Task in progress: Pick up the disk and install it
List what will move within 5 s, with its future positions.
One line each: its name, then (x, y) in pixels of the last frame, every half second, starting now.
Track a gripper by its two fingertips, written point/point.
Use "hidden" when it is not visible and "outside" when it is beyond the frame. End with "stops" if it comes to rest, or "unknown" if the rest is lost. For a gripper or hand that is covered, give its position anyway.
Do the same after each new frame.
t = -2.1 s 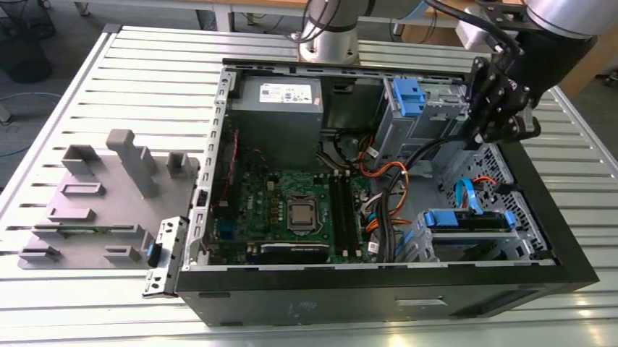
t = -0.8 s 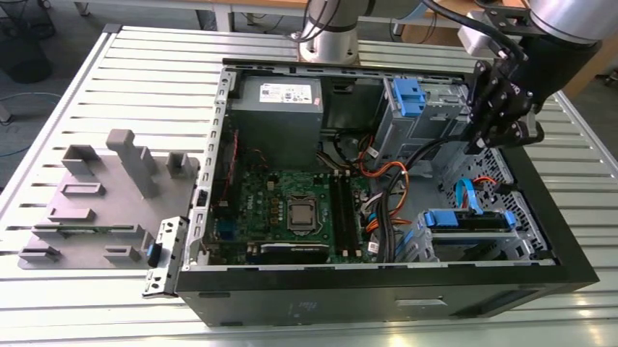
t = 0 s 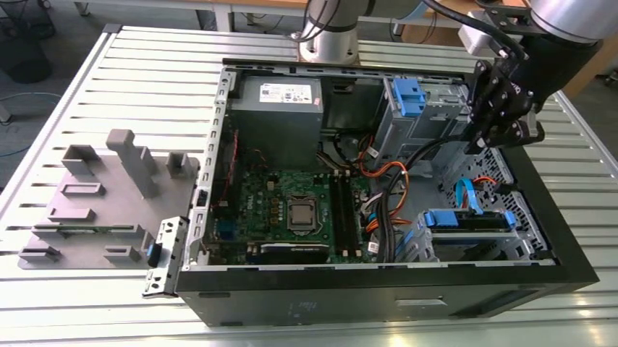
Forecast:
black robot gripper: (463, 142)/(469, 151) (464, 142)/(470, 151) (465, 141)/(470, 151) (465, 141)/(471, 150) (465, 140)/(471, 150) (465, 139)/(471, 149) (466, 140)/(472, 150) (468, 143)/(474, 154) (469, 147)/(476, 157) (471, 151)/(478, 162) (474, 157)/(480, 168)

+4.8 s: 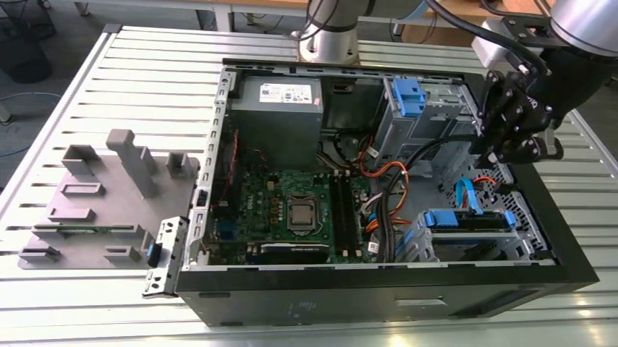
black robot gripper: (473, 154)/(479, 165) (476, 161)/(482, 172) (478, 167)/(484, 179) (481, 173)/(487, 184) (482, 174)/(488, 186) (482, 174)/(488, 186) (481, 173)/(489, 187) (480, 169)/(491, 190) (482, 169)/(495, 190) stops

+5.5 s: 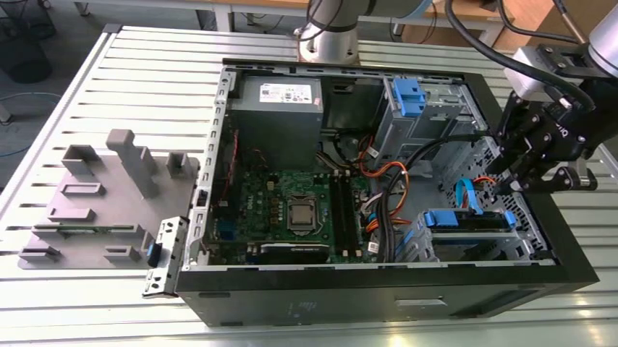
black robot gripper: (488, 172)/(500, 193) (489, 172)/(501, 193) (490, 172)/(501, 194) (490, 172)/(501, 194) (490, 173)/(500, 192) (491, 175)/(499, 191) (491, 177)/(498, 189) (491, 178)/(496, 188) (491, 182)/(496, 191) (491, 185)/(496, 195) (491, 189)/(496, 198)

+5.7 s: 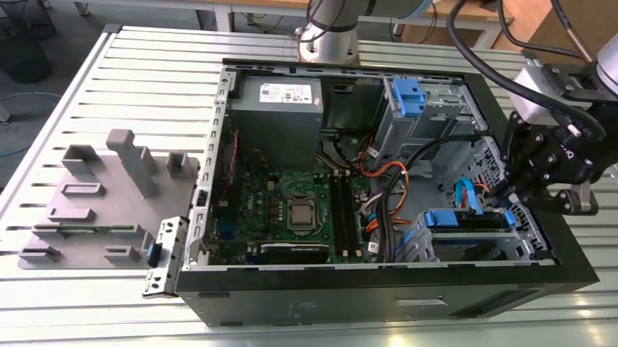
black power connector with orange wires: (498, 200) (499, 205) (499, 208) (499, 208) (499, 209) (499, 210) (498, 210) stops

